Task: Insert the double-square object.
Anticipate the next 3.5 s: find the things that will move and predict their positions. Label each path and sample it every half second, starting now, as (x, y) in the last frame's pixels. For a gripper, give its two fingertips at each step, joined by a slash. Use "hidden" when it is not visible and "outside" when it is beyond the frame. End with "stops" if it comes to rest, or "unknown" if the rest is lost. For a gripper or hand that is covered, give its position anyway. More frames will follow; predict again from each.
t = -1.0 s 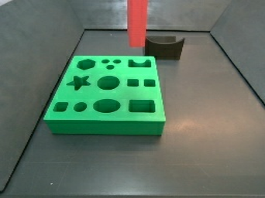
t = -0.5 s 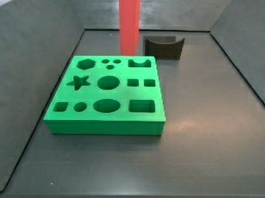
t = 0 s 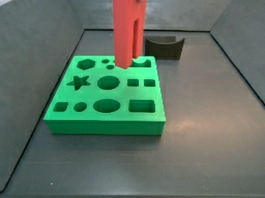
red double-square peg: (129, 17) (135, 29) (143, 33) (144, 45) (143, 50) (142, 57) (141, 65) (140, 72)
gripper: outside (146, 16)/(130, 10) (151, 23)/(141, 16) (149, 39)/(145, 30) (146, 45)/(145, 36) (147, 45)/(147, 37) (139, 63)/(139, 54) (139, 69)/(139, 59)

